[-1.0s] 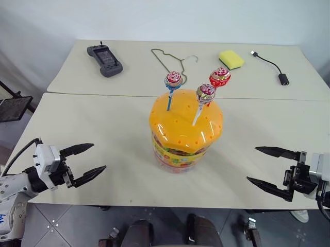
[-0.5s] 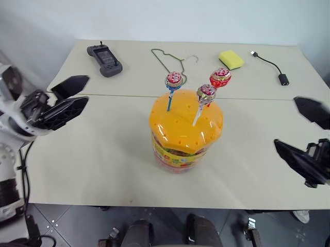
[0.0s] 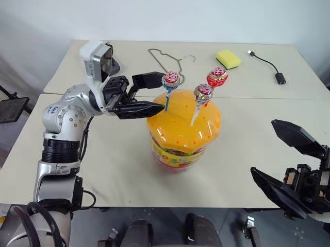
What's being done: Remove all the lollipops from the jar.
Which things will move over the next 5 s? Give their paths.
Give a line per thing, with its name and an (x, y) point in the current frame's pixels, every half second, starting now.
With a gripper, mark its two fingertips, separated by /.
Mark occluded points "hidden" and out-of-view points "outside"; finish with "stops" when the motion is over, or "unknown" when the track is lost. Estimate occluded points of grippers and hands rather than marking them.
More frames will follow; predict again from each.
blue lollipop: (170, 89) (173, 87) (117, 15) (89, 103) (79, 152) (104, 152) (108, 152) (109, 150) stops
red lollipop: (215, 84) (218, 84) (213, 84) (219, 85) (220, 85) (217, 84) (218, 82) (273, 78) (289, 160) (277, 135) hidden
left gripper: (166, 75)/(164, 107) (179, 91)/(178, 96) (121, 10)/(123, 12) (91, 100)/(96, 102) (78, 141)/(86, 149) (105, 91)/(103, 110) (112, 96)/(109, 116) (125, 116)/(119, 141) (130, 135)/(125, 160) (121, 116)/(114, 139) (118, 108)/(112, 129)
right gripper: (272, 121)/(251, 168) (281, 128)/(257, 173) (256, 130)/(243, 187) (244, 148)/(241, 195) (242, 137)/(240, 175) (224, 81)/(214, 110) (210, 92)/(206, 103) (260, 90)/(259, 94) (289, 165)/(287, 167) (276, 126)/(262, 146) (216, 99)/(210, 138)

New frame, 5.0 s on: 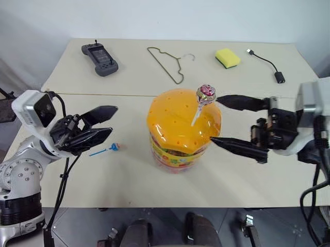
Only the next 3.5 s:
purple lollipop with white stick: (203, 102) (202, 102) (201, 103) (201, 101) (215, 82) (285, 101) (273, 159) (274, 161)
left gripper: (118, 108)/(112, 129) (124, 109)/(119, 131) (126, 110)/(121, 132) (127, 109)/(122, 133) (127, 108)/(121, 132) (137, 133)/(133, 160) (142, 139)/(138, 164) (121, 132)/(126, 151)
right gripper: (216, 99)/(210, 138) (202, 107)/(199, 119) (200, 103)/(197, 112) (192, 107)/(190, 119) (197, 96)/(196, 103) (273, 111)/(272, 113) (276, 163)/(272, 166) (265, 123)/(252, 146)

